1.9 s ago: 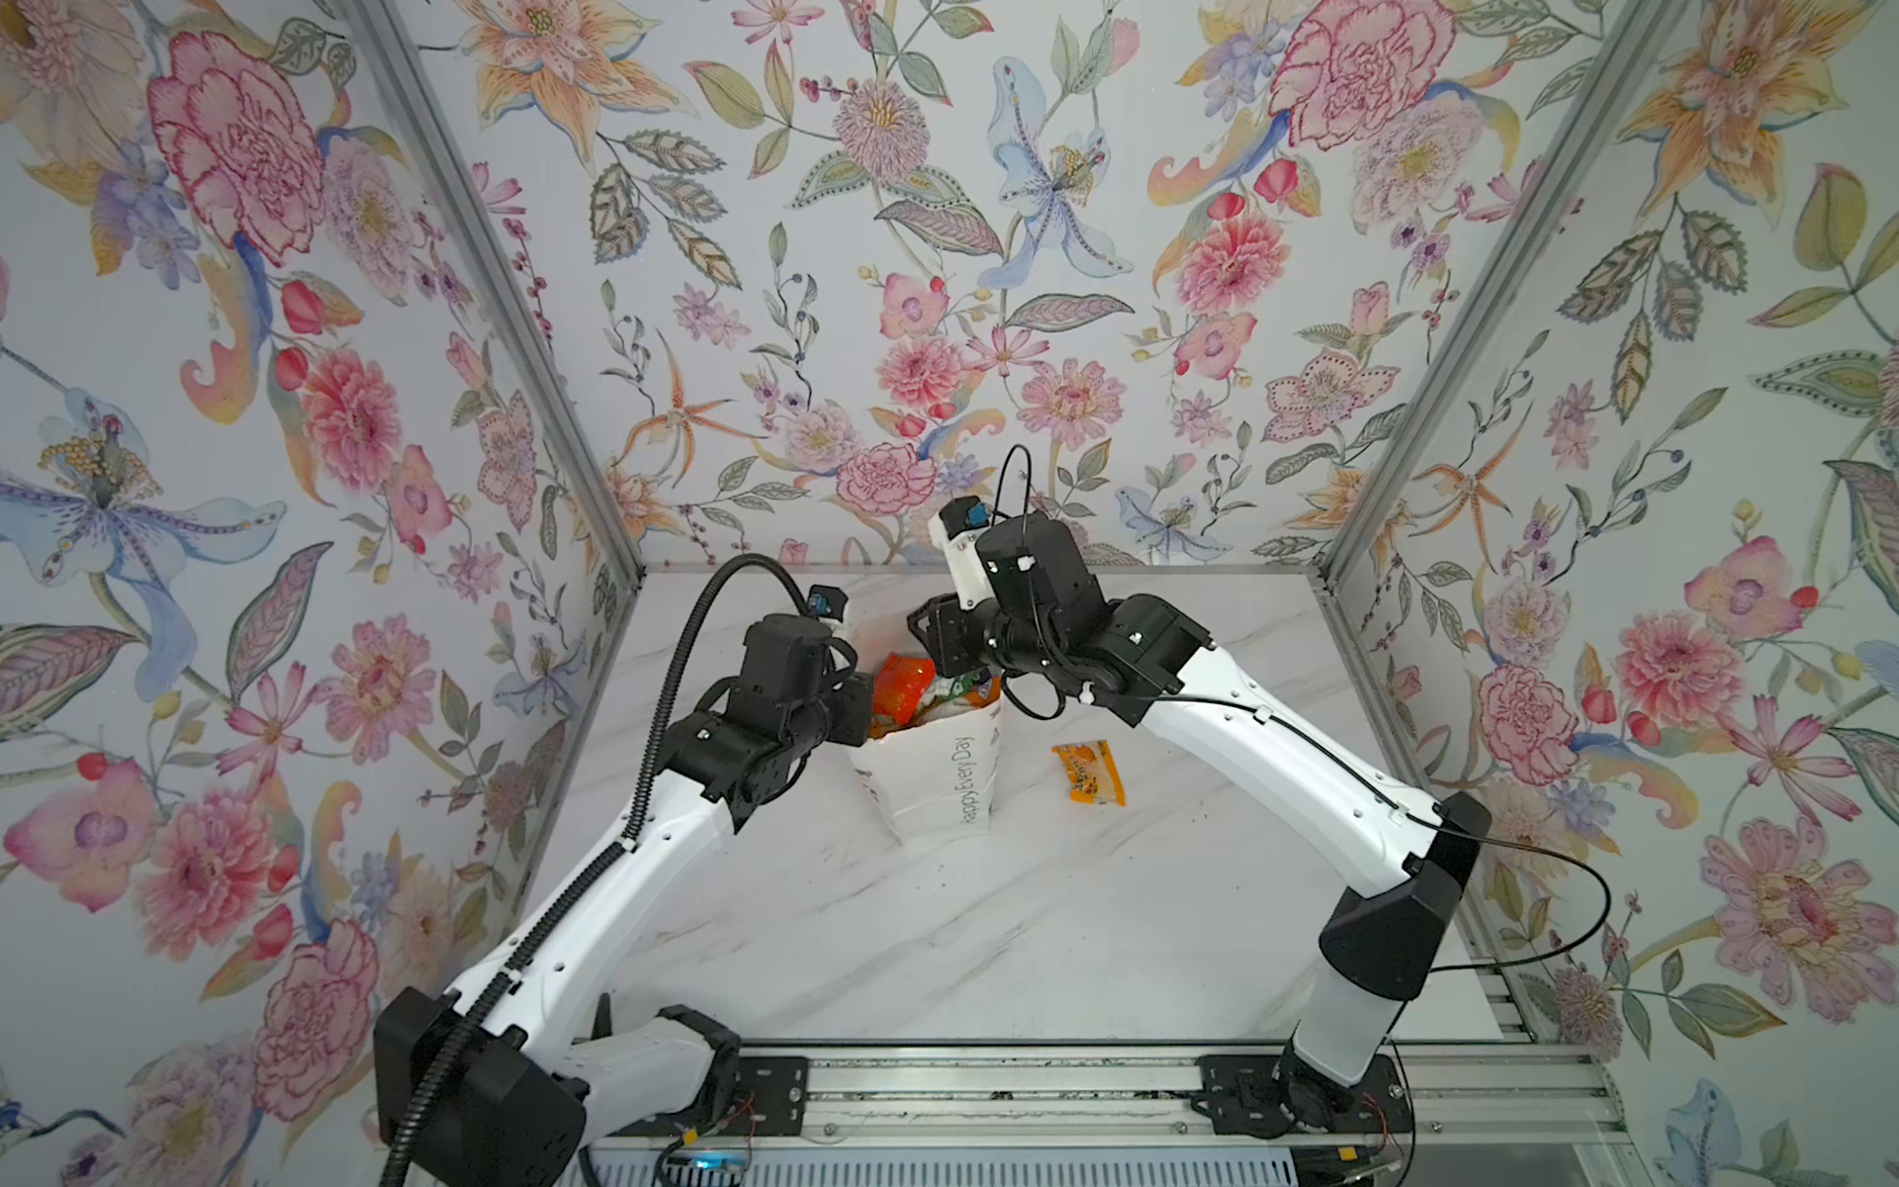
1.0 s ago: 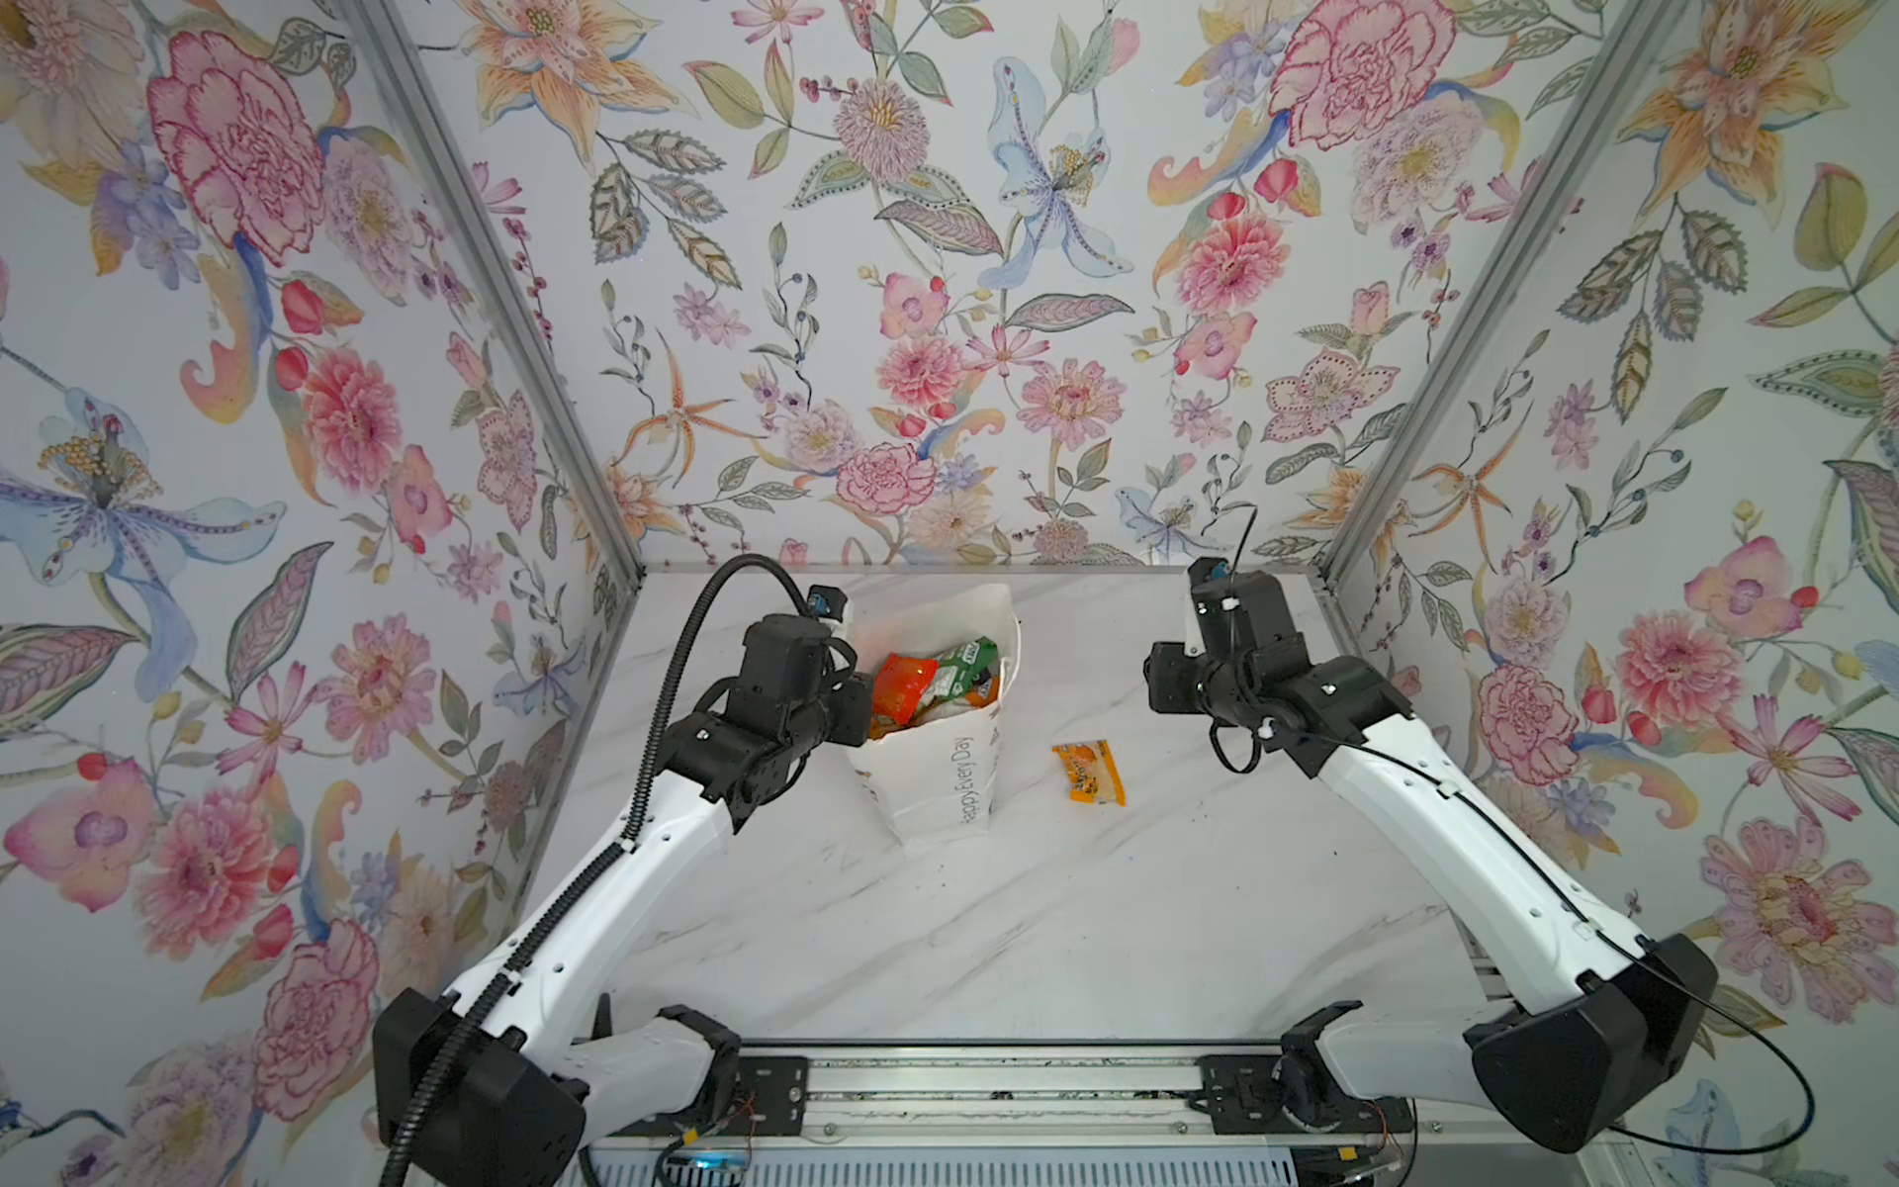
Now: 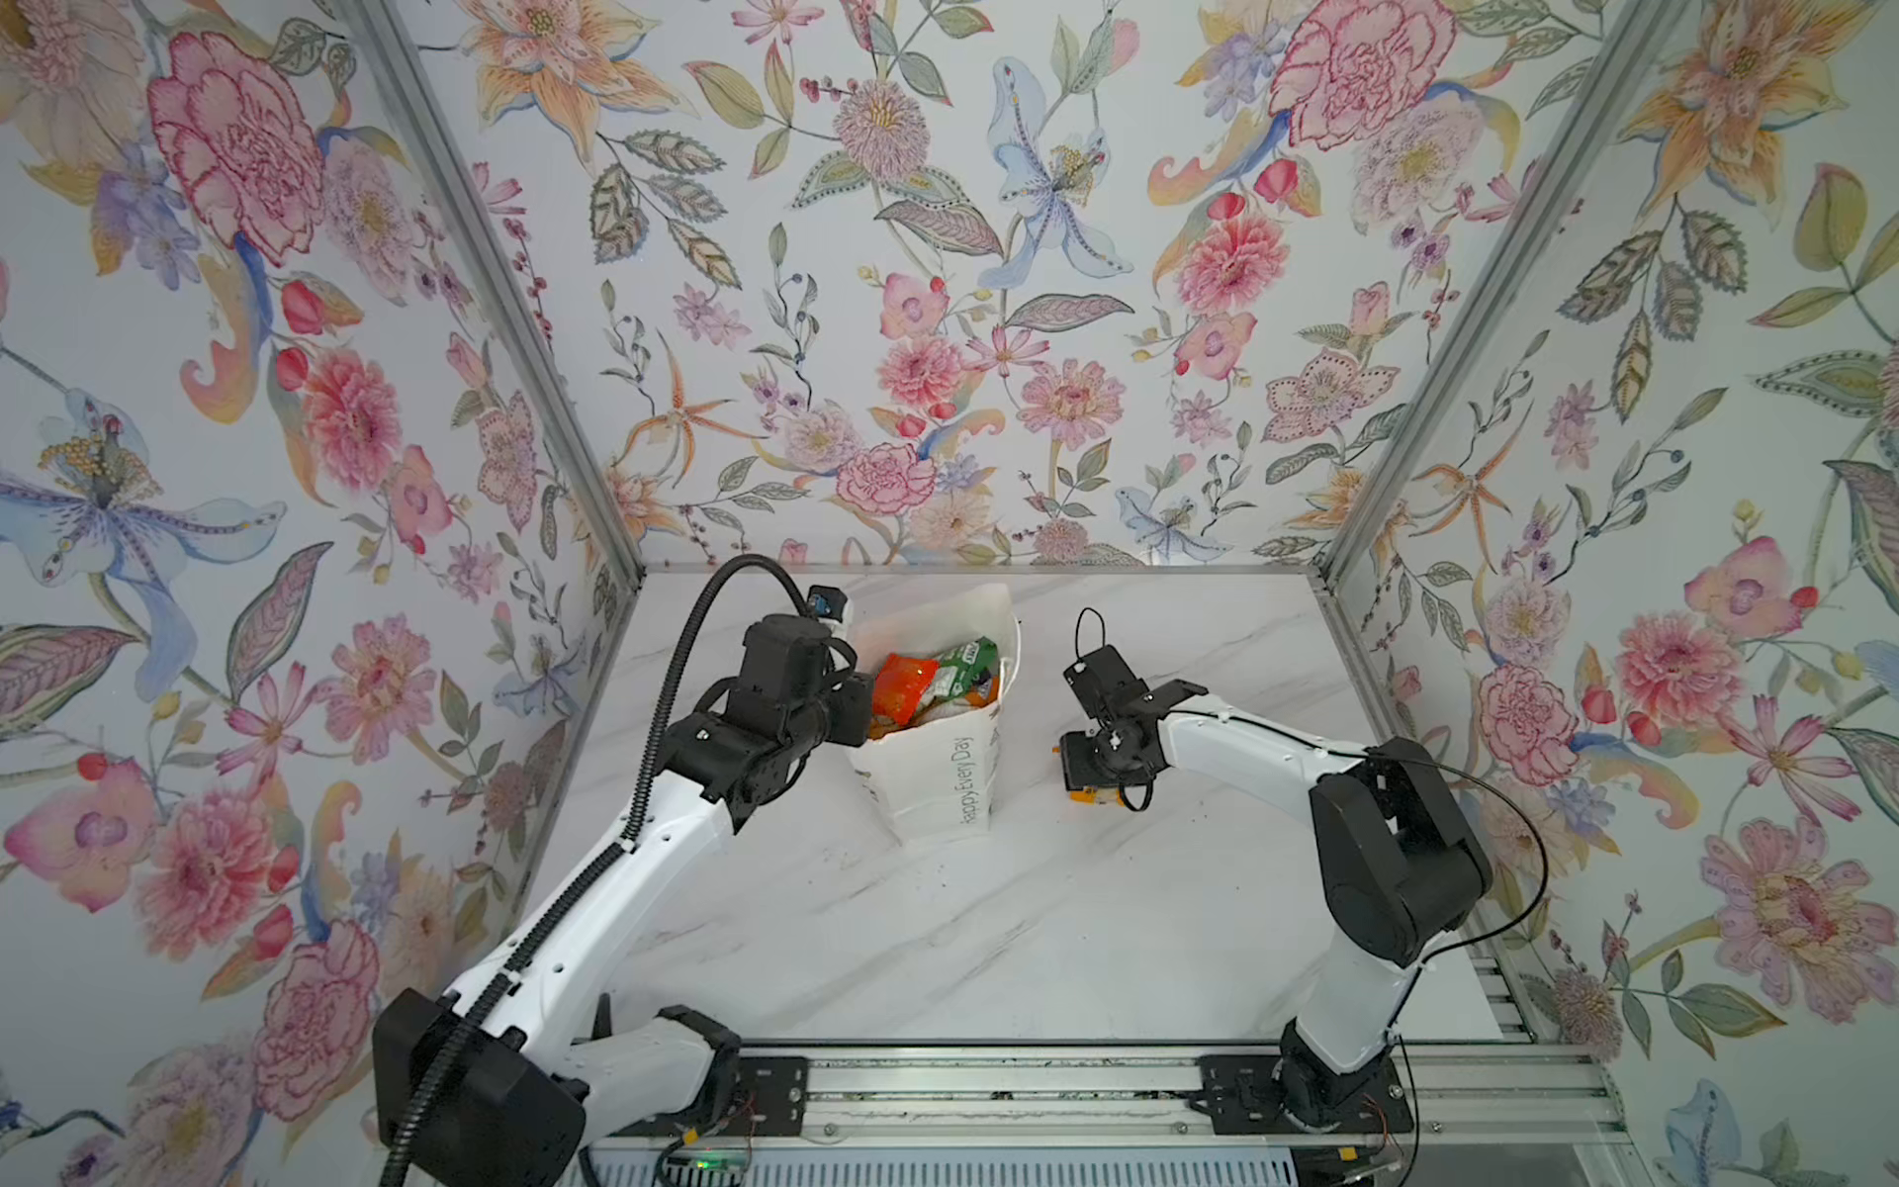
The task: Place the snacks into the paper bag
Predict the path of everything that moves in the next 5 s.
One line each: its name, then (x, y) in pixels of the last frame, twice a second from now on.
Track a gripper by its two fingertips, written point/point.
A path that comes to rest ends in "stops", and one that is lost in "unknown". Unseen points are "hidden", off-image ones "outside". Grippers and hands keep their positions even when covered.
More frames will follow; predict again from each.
small orange snack packet: (1089, 772) (1089, 772) (1088, 760) (1056, 675) (1024, 590) (971, 613) (937, 664) (917, 697) stops
robot's right gripper: (1067, 775)/(1108, 772) (1066, 782)/(1092, 778) (1085, 776)/(1087, 776) (1095, 711)/(1096, 711) (1049, 592)/(1051, 592) (939, 636)/(941, 635) (929, 651)/(935, 648) (920, 656)/(946, 643) (927, 650)/(965, 632) (1013, 644)/(1069, 631) (980, 663)/(1029, 651)

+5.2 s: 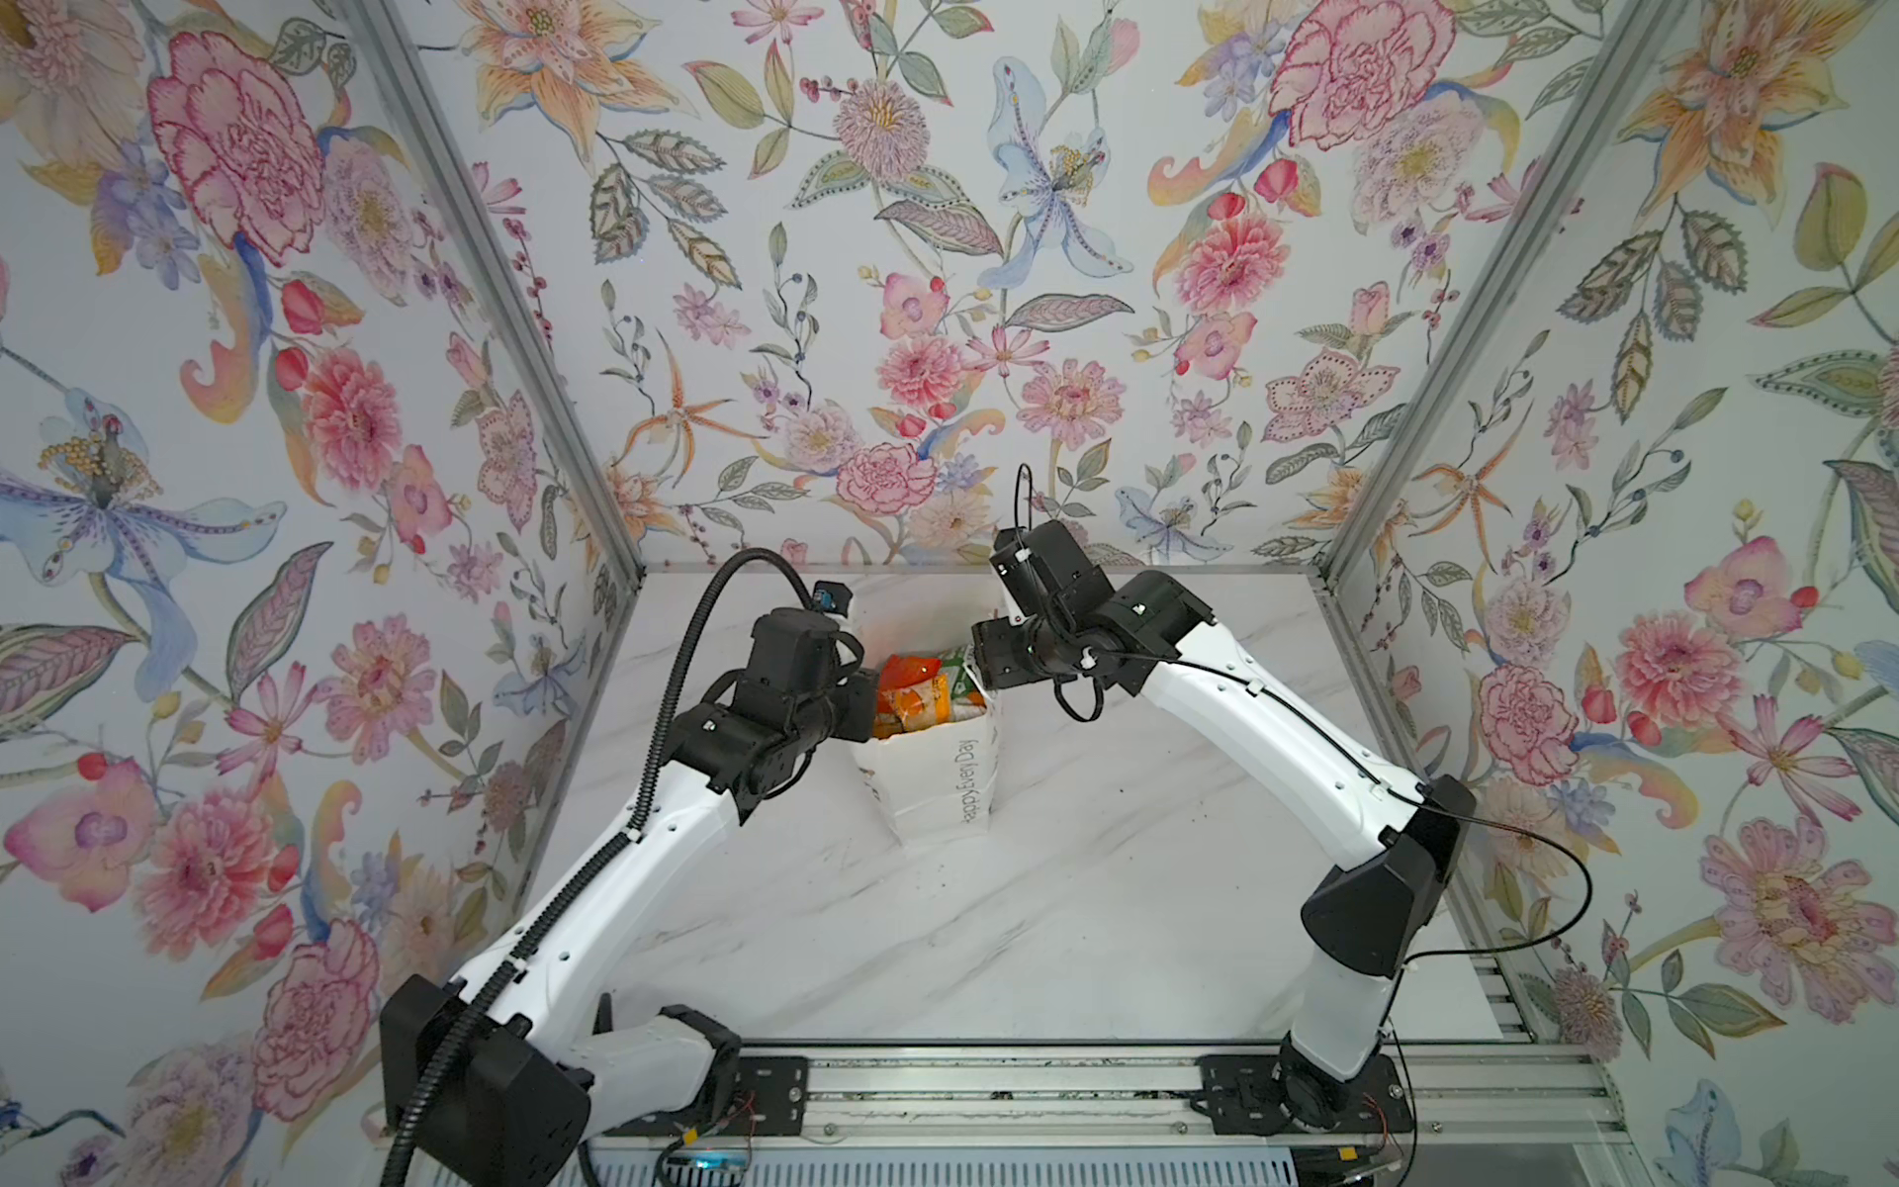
small orange snack packet: (920, 700) (923, 700) (932, 703) (949, 718) (994, 730) stops
white paper bag: (932, 715) (932, 715) (938, 718) (961, 730) (1006, 745) stops
robot's left gripper: (862, 682)/(862, 682) (864, 681)/(864, 681) (879, 678)/(879, 678) (921, 662)/(921, 662) (975, 695)/(976, 695) (944, 660)/(984, 656) (870, 624)/(944, 617) (672, 721)/(754, 677) (659, 773)/(734, 734) (670, 782)/(746, 765) (670, 755)/(749, 740)
robot's right gripper: (976, 657)/(1028, 646) (975, 647)/(1030, 637) (982, 661)/(1002, 658) (1013, 681)/(1015, 680) (1074, 703)/(1076, 703) (1068, 679)/(1101, 677) (1092, 652)/(1155, 653) (1218, 657)/(1310, 674) (1247, 759)/(1331, 780) (1209, 759)/(1288, 763) (1205, 737)/(1281, 734)

